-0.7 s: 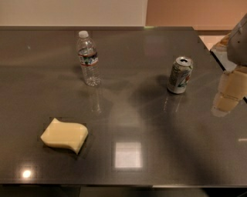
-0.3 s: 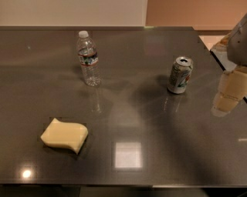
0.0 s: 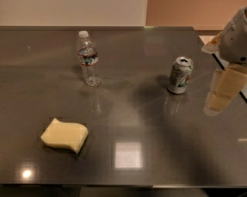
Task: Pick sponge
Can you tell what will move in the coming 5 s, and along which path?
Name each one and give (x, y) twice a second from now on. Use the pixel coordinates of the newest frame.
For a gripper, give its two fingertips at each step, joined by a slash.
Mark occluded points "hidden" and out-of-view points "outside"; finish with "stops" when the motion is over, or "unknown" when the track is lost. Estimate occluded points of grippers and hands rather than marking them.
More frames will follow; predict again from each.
robot gripper: (210, 114)/(203, 50) (185, 118)/(177, 52) (157, 125)/(148, 58) (129, 134)/(121, 68) (110, 146)/(102, 80) (96, 159)/(88, 91) (84, 167)/(79, 100) (74, 172)/(71, 105) (65, 175)/(64, 109) (60, 173)/(60, 113) (62, 160)/(63, 121)

